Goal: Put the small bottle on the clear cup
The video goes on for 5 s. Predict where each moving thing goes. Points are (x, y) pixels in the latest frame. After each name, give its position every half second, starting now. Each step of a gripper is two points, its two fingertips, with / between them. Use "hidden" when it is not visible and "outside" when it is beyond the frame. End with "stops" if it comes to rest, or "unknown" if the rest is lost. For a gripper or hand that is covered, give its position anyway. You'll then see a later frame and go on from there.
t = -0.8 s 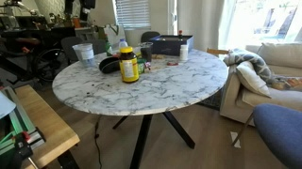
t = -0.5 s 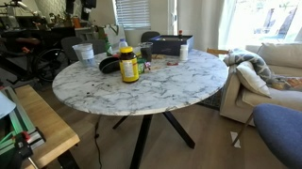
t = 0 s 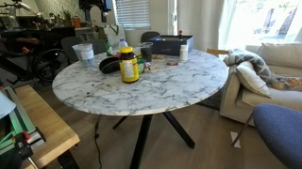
small bottle with red cap: (116, 57) (116, 57) (116, 57) (116, 57) (116, 57) (116, 57) (116, 57) (115, 56) (115, 48) (119, 43) (133, 31)
gripper: (104, 23)/(89, 22) (105, 34)/(91, 33) (120, 33)/(107, 35) (117, 43)/(104, 44) (117, 45)/(105, 46) (120, 53)/(108, 53) (121, 56)/(110, 57) (119, 58)/(113, 58) (118, 48)/(113, 48) (119, 44)/(113, 44) (139, 28)/(133, 29)

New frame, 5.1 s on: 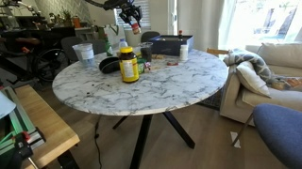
small bottle with red cap: (136, 29) (138, 28) (139, 29) (140, 34) (142, 37) (142, 39) stops
gripper: (140, 27)/(135, 28) (143, 27)/(137, 27) (143, 27)/(138, 28) (144, 33)/(139, 33) (146, 37)/(140, 37) (147, 38)/(141, 39) (146, 38)/(140, 38) (146, 38)/(140, 38) (146, 38)/(140, 39) (148, 36)/(138, 37) (143, 26)/(132, 28)

